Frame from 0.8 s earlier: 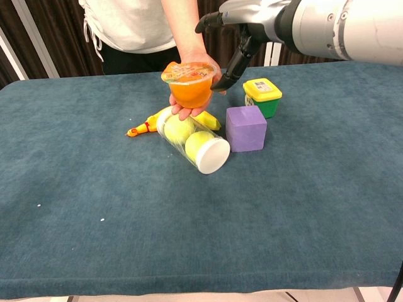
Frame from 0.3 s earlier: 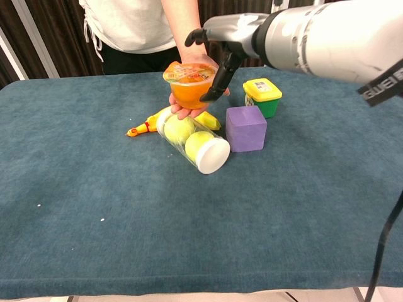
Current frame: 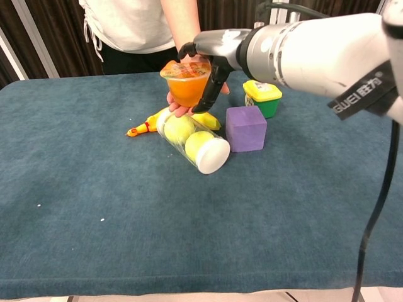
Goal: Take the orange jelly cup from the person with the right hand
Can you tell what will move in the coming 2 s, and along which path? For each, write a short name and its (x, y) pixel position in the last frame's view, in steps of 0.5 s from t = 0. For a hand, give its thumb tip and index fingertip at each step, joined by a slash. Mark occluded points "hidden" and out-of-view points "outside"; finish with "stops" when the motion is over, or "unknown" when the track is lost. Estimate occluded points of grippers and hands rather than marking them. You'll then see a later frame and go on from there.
orange jelly cup: (187, 83) (188, 86) (278, 84) (351, 136) (358, 182)
right robot hand: (193, 111)/(179, 58) (188, 99)/(180, 62) (281, 103)/(264, 57) (356, 157)/(332, 110) (378, 202)/(341, 133)
human hand on the left: (227, 92)/(190, 114) (228, 94)/(193, 118) (241, 77)/(203, 100) (254, 66)/(219, 87) (248, 67)/(212, 86)

